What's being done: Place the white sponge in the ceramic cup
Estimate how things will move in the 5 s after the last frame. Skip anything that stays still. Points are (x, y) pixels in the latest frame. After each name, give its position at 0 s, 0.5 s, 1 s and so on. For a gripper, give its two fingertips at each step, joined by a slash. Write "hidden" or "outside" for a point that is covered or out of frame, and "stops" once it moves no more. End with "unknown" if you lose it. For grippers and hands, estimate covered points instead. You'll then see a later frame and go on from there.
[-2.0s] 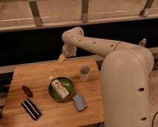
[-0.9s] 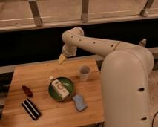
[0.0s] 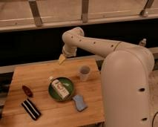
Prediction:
pale blue sponge: (80, 103) (80, 103) (80, 103) (80, 103) (80, 103) (80, 103) (80, 103) (80, 103) (80, 103) (80, 103) (78, 106)
robot's right gripper: (60, 64)/(72, 56) (62, 71)/(74, 62) (70, 79)/(84, 70) (72, 81)/(85, 72) (71, 91)/(85, 81) (67, 101)/(82, 91) (68, 100)/(82, 90) (71, 103)/(83, 95) (71, 103)/(83, 96) (75, 101)/(81, 98) (77, 100)/(78, 99)

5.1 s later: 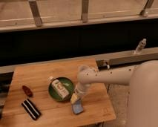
pale blue sponge: (77, 106) (79, 96) (84, 79) (86, 69) (87, 67) (86, 65) (83, 64) (82, 64) (83, 65) stops
robot's right gripper: (76, 100)/(77, 99) (79, 90)/(80, 90) (84, 72)/(85, 71) (87, 64)/(87, 63) (87, 60)/(88, 60) (86, 59)/(87, 59) (83, 59)/(83, 58) (82, 59)/(83, 58) (83, 60)/(83, 59) stops

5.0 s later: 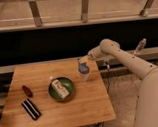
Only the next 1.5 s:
pale blue sponge: (83, 65) (85, 66) (86, 67) (86, 67)
robot's right gripper: (82, 60)/(83, 60) (86, 60)/(86, 59) (86, 62)/(87, 61) (83, 63)/(90, 59)

